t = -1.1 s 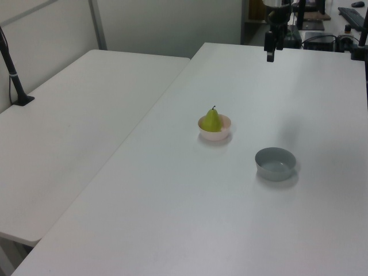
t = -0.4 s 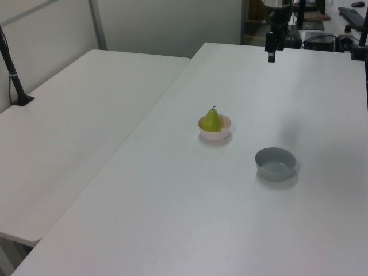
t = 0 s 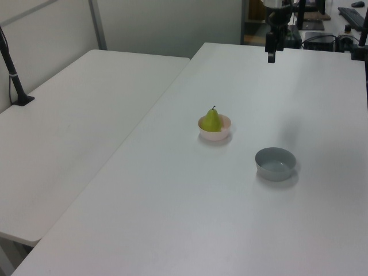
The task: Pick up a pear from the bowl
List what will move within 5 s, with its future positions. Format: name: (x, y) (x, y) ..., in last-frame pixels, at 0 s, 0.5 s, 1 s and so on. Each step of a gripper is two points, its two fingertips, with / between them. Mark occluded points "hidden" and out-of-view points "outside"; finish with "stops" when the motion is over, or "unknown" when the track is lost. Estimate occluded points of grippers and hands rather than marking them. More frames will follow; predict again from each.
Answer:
green pear: (212, 122) (212, 122) (212, 122) (212, 122) (212, 123) (212, 123) (209, 120) (222, 96) (242, 72) (266, 71) (272, 98)
gripper: (280, 52)/(272, 63) (270, 57)/(262, 69) (246, 72)/(239, 83) (221, 90)/(213, 103) (217, 112)/(210, 126) (216, 115)/(210, 129) (214, 114)/(208, 125) (213, 81)/(207, 90) (247, 65)/(243, 74) (270, 64)/(268, 73) (273, 93)/(272, 103)

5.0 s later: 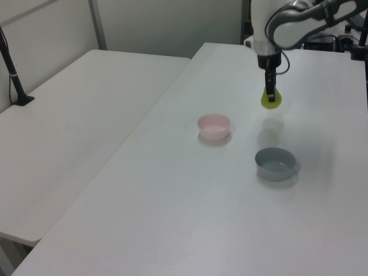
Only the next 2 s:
green pear: (271, 98) (274, 106) (277, 109) stops
gripper: (273, 91)/(272, 102) (274, 99)/(274, 109) (276, 96)/(276, 110) (273, 85)/(272, 99) (286, 46)/(283, 58)

